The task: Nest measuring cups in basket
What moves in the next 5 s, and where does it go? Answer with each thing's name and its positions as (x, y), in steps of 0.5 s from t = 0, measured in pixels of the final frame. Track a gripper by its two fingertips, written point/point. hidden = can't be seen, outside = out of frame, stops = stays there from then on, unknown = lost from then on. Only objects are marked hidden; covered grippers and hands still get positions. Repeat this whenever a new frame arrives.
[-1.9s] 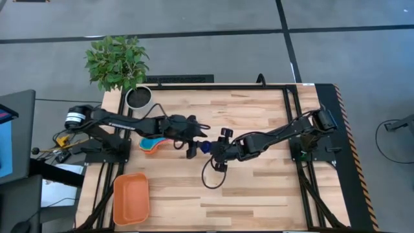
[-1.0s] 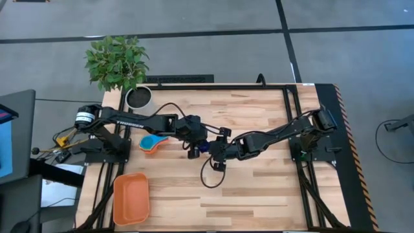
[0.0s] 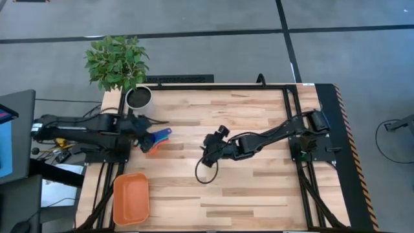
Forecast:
dark blue measuring cup: (157, 136) (152, 138) (152, 139) (152, 139) (151, 139) stops
robot's left gripper: (152, 135)/(152, 135) (145, 139)/(145, 139) (144, 138)/(146, 141) (145, 131)/(148, 135) (156, 127)/(160, 132) (157, 123)/(161, 128) (162, 131)/(165, 136) (163, 138)/(165, 143) (162, 155)/(162, 157) (163, 156)/(163, 156) (165, 150)/(165, 150)
robot's right gripper: (201, 146)/(206, 136) (197, 146)/(202, 137) (195, 145)/(200, 136) (194, 147)/(200, 138) (192, 153)/(196, 143) (193, 150)/(198, 140) stops

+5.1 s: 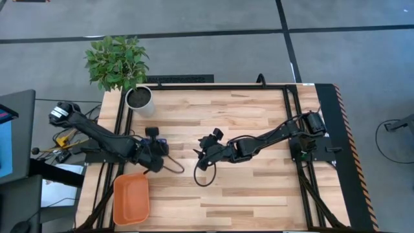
dark blue measuring cup: (152, 142) (151, 143) (151, 144) (150, 145) (150, 146) (150, 146) (150, 146) (151, 146) (157, 145) (164, 145) (170, 143)
light blue measuring cup: hidden (151, 144) (151, 144) (150, 145) (150, 146) (150, 146) (150, 146) (151, 146) (157, 146) (164, 146) (170, 145)
green measuring cup: hidden (151, 146) (151, 146) (150, 146) (150, 147) (150, 147) (150, 147) (151, 147) (157, 147) (164, 147) (170, 145)
orange measuring cup: hidden (151, 147) (151, 147) (150, 147) (150, 148) (150, 148) (150, 148) (151, 148) (156, 148) (163, 147) (169, 146)
robot's left gripper: (167, 145)/(167, 145) (166, 132)/(166, 132) (163, 132)/(163, 132) (163, 140)/(163, 140) (159, 139)/(159, 139) (142, 137)/(142, 137) (135, 148)/(135, 148) (138, 146)/(138, 146) (143, 144)/(143, 144) (151, 144)/(151, 144) (159, 144)/(159, 144)
robot's right gripper: (193, 149)/(198, 140) (193, 149)/(199, 139) (194, 148)/(200, 138) (194, 148)/(199, 138) (191, 148)/(197, 140) (173, 150)/(177, 143) (168, 140)/(173, 133) (170, 143)/(174, 135) (176, 142)/(181, 131) (178, 146)/(182, 136) (178, 150)/(180, 137)

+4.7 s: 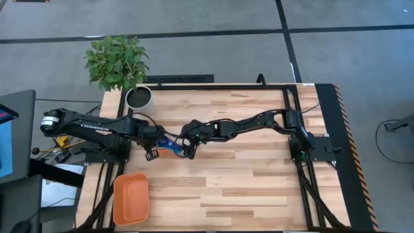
dark blue measuring cup: (167, 144) (172, 143) (175, 143) (174, 141) (173, 140) (173, 139) (173, 137) (173, 135) (172, 135) stops
light blue measuring cup: (167, 146) (172, 144) (175, 144) (174, 142) (173, 140) (172, 139) (173, 137) (173, 135) stops
green measuring cup: (167, 146) (172, 145) (175, 144) (174, 143) (173, 141) (172, 139) (172, 137) stops
orange measuring cup: (166, 147) (171, 146) (174, 146) (174, 144) (172, 141) (171, 138) (171, 137) stops
robot's left gripper: (154, 144)/(154, 144) (163, 145)/(163, 145) (167, 147)/(167, 147) (163, 140)/(163, 140) (158, 135)/(158, 135) (157, 135)/(157, 135) (157, 135)/(157, 135) (158, 143)/(158, 143) (170, 134)/(170, 134) (174, 133)/(174, 133) (171, 131)/(171, 131)
robot's right gripper: (178, 148)/(181, 137) (180, 149)/(183, 134) (181, 150)/(184, 135) (168, 144)/(171, 129) (177, 151)/(180, 135) (176, 150)/(179, 135) (176, 148)/(179, 133) (177, 147)/(181, 133) (177, 146)/(182, 132) (185, 156)/(188, 141) (186, 160)/(190, 145)

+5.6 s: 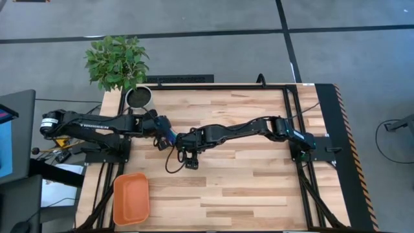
robot's left gripper: (168, 129)/(168, 129) (165, 145)/(165, 145) (173, 148)/(173, 148) (173, 142)/(173, 142) (173, 143)/(173, 143) (171, 141)/(171, 141) (162, 142)/(163, 144) (159, 139)/(165, 148) (156, 139)/(161, 148) (161, 143)/(165, 151) (162, 140)/(167, 148)
robot's right gripper: (186, 160)/(189, 145) (181, 133)/(187, 120) (184, 131)/(189, 121) (180, 138)/(184, 129) (179, 142)/(183, 132) (182, 141)/(185, 131) (190, 142)/(192, 132) (188, 151)/(189, 141) (183, 144)/(185, 132) (201, 155)/(204, 143) (201, 144)/(205, 132)

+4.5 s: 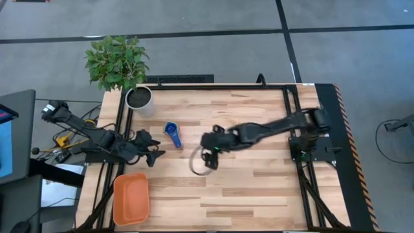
robot's left gripper: (161, 143)/(165, 151) (162, 140)/(167, 148) (161, 137)/(168, 142) (161, 146)/(167, 151) (163, 144)/(170, 148) (171, 149)/(178, 152) (171, 148)/(178, 152) (173, 149)/(179, 152) (175, 151)/(179, 151) (169, 146)/(175, 148) (169, 143)/(176, 143)
robot's right gripper: (201, 155)/(204, 143) (201, 144)/(205, 132) (202, 104)/(207, 96) (206, 129)/(211, 118) (221, 120)/(226, 111) (221, 126)/(224, 118) (225, 110)/(229, 102) (230, 92)/(236, 86) (228, 86)/(234, 79) (225, 103)/(229, 98) (233, 100)/(237, 96)

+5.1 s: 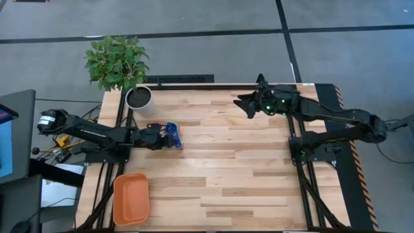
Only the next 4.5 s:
dark blue measuring cup: (173, 133) (173, 133) (173, 132) (175, 131) (175, 129) (176, 127) (172, 138) (166, 156) (147, 171) (129, 183)
light blue measuring cup: (173, 132) (173, 132) (173, 131) (173, 130) (174, 128) (174, 127) (172, 138) (167, 157) (148, 172) (131, 184)
green measuring cup: (173, 132) (173, 132) (173, 131) (173, 130) (173, 129) (173, 127) (171, 139) (166, 158) (149, 173) (131, 184)
orange measuring cup: (173, 133) (173, 133) (173, 132) (173, 131) (173, 129) (173, 128) (171, 140) (167, 160) (149, 174) (132, 184)
robot's left gripper: (171, 142)/(178, 142) (178, 144)/(185, 142) (182, 141)/(189, 139) (183, 139)/(188, 138) (184, 138)/(186, 137) (185, 136)/(186, 136) (190, 143)/(191, 143) (165, 173)/(165, 173) (137, 183)/(136, 183) (113, 194)/(112, 194)
robot's right gripper: (233, 101)/(237, 96) (237, 95)/(240, 91) (239, 93)/(241, 89) (239, 92)/(242, 88) (239, 92)/(242, 88) (239, 92)/(242, 88) (237, 95)/(240, 91) (222, 109)/(225, 105) (207, 133)/(211, 130) (187, 147)/(192, 143)

